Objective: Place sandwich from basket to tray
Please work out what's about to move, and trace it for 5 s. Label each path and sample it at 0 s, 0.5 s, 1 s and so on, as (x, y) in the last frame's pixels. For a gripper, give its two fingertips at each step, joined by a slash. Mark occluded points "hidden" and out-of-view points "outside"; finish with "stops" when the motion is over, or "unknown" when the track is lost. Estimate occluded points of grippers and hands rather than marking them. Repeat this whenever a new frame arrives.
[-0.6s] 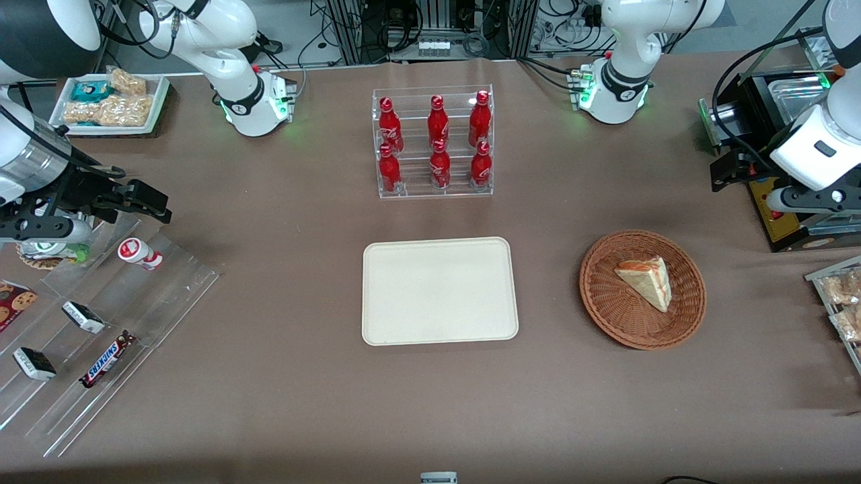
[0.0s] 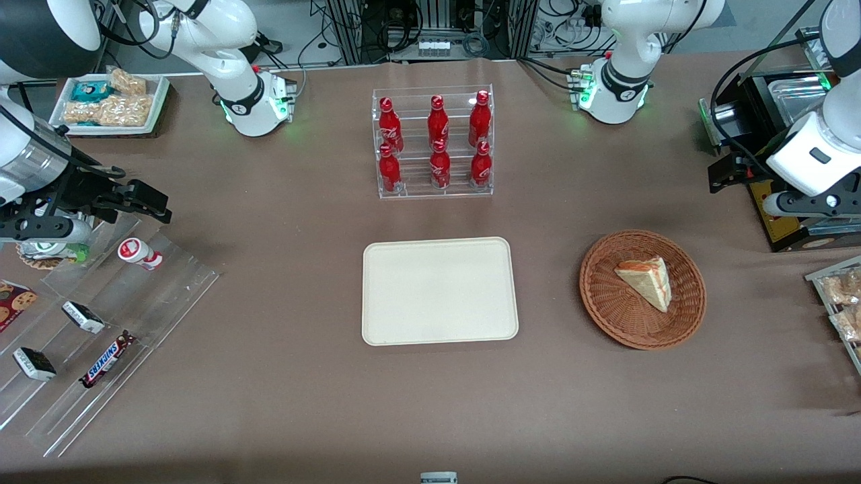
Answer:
triangular sandwich: (647, 281) (647, 281) (647, 281) (647, 281) (647, 281) (646, 285) (599, 294) (508, 305) (464, 298) (436, 294) (436, 294)
gripper: (713, 188)/(769, 189) (692, 214)/(742, 214) (667, 254)/(708, 244) (658, 276)/(685, 251) (646, 287)/(664, 258) (646, 282)/(653, 271) (601, 282)/(606, 278) (504, 290)/(510, 288) (444, 279)/(450, 278) (437, 279)/(443, 278) (423, 280)/(454, 273)

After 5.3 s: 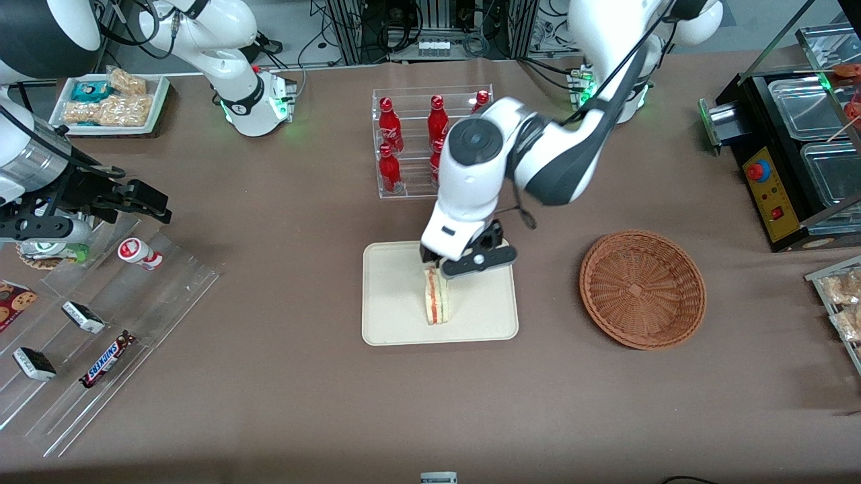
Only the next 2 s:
gripper: (440, 265)/(482, 254) (505, 267)/(548, 253) (600, 260)/(647, 251) (685, 223)/(737, 222) (730, 197)/(788, 204)

